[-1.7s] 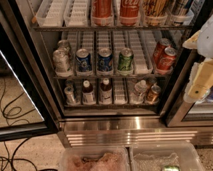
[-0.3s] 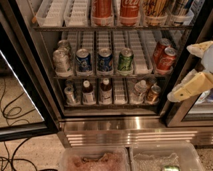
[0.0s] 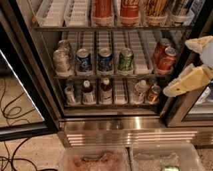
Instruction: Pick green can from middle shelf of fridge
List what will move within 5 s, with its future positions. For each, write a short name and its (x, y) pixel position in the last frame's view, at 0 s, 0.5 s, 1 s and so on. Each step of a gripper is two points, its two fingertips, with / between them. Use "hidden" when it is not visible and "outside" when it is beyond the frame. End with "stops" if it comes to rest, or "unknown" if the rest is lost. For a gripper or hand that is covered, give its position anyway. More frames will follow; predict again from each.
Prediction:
robot gripper: (165, 92)/(186, 43) (160, 89)/(186, 44) (146, 84)/(179, 48) (134, 79)/(174, 51) (133, 72)/(176, 46) (133, 78)/(178, 51) (130, 82)/(171, 56) (126, 86)/(163, 59) (125, 86)/(162, 59) (120, 88)/(156, 61) (115, 90)/(150, 64)

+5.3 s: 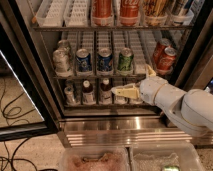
robot gripper: (112, 90)/(146, 65) (112, 88)/(146, 60) (113, 85)/(146, 55) (111, 85)/(144, 55) (110, 84)/(144, 55) (109, 81)/(143, 52) (108, 77)/(142, 49) (106, 77)/(140, 51) (104, 76)/(138, 50) (106, 75)/(140, 48) (107, 74)/(141, 47)

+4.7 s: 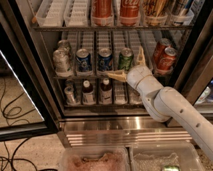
robot gripper: (106, 74)/(141, 47) (107, 74)/(141, 47) (108, 74)/(141, 48) (109, 71)/(142, 48) (110, 68)/(142, 47) (110, 67)/(142, 47) (112, 64)/(138, 48) (114, 60)/(134, 50) (114, 60)/(133, 50) (114, 59)/(132, 49) (114, 56)/(131, 46)

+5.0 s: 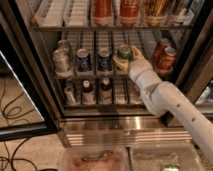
green soda can: (124, 57) (125, 56) (127, 54) (130, 56) (132, 58) (133, 65) (134, 72) (135, 77) (135, 80) (135, 89) (131, 105)
robot gripper: (114, 56)/(131, 46) (115, 55)/(133, 44) (116, 53)/(135, 41) (119, 57)/(136, 42) (121, 60)/(138, 43) (123, 67)/(137, 49) (124, 74)/(136, 55) (125, 80)/(136, 60) (125, 83)/(135, 63) (126, 95)/(132, 73) (122, 113)/(128, 90)

